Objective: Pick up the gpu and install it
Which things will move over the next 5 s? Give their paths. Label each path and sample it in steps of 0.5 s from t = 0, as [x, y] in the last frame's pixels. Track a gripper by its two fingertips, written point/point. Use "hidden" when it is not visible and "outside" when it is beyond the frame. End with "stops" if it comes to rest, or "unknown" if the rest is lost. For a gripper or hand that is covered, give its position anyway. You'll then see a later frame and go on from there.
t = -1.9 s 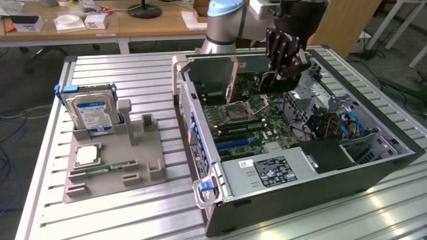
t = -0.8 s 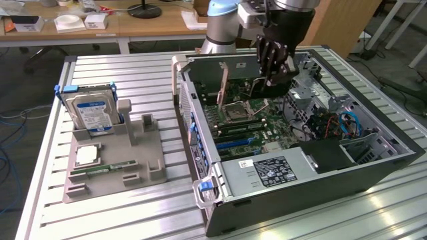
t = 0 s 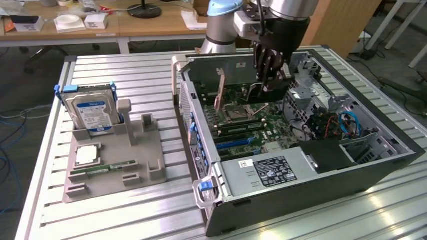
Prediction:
graphics card with metal bracket: [253, 93] [254, 95] [252, 98] [248, 101] [247, 104] [246, 107] [245, 110] [244, 113] [243, 115] [241, 117] [241, 119]
gripper: [259, 92]/[262, 97] [260, 95]/[263, 100] [259, 97]/[262, 103] [254, 100]/[257, 106] [254, 103]/[257, 108] [253, 106]/[256, 112] [252, 109]/[254, 115] [251, 112]/[253, 118] [249, 115]/[251, 120] stops

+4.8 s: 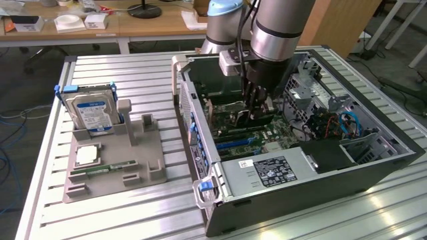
graphics card with metal bracket: [241, 119] [240, 120] [239, 122] [238, 124] [237, 125] [237, 127] stops
gripper: [247, 117]/[250, 123] [248, 119]/[250, 124] [247, 120]/[249, 126] [245, 122]/[248, 127] [244, 123]/[247, 129] [244, 125]/[246, 131] stops

